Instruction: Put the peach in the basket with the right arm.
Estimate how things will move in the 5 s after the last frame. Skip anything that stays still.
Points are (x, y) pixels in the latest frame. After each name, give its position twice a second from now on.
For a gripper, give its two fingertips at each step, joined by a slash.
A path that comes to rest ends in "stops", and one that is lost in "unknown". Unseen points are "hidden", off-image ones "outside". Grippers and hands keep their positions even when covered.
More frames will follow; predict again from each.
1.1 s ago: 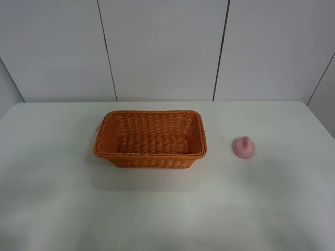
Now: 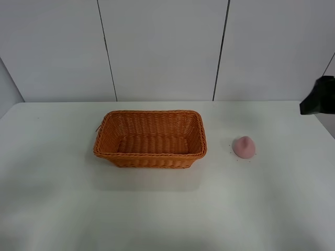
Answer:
pink peach: (244, 147) (244, 147) (244, 147) (244, 147) (244, 147) (248, 126) (253, 104) (257, 83) (220, 101) (182, 120) (151, 139)
black robot gripper: (302, 114)/(334, 114) (263, 112)/(303, 111) (242, 122)/(275, 121) (236, 131)/(267, 130) (232, 145)/(262, 144) (239, 126)/(264, 123) (246, 106)/(265, 101) (253, 86)/(266, 80) (216, 103)/(228, 97) (178, 122)/(189, 116) (145, 140)/(158, 132)

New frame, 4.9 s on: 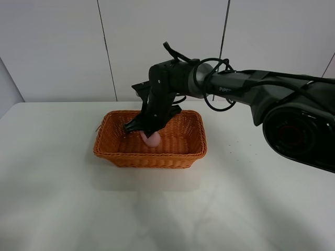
pink peach: (150, 136) (152, 147) (147, 145) stops
black robot gripper: (146, 138)/(155, 132) (137, 134)/(165, 123) (130, 96)/(163, 85) (182, 80)/(213, 75) (236, 72)/(267, 72) (246, 72)/(281, 73) (271, 95)/(310, 96) (312, 173)/(334, 174) (333, 204)/(334, 207) outside outside

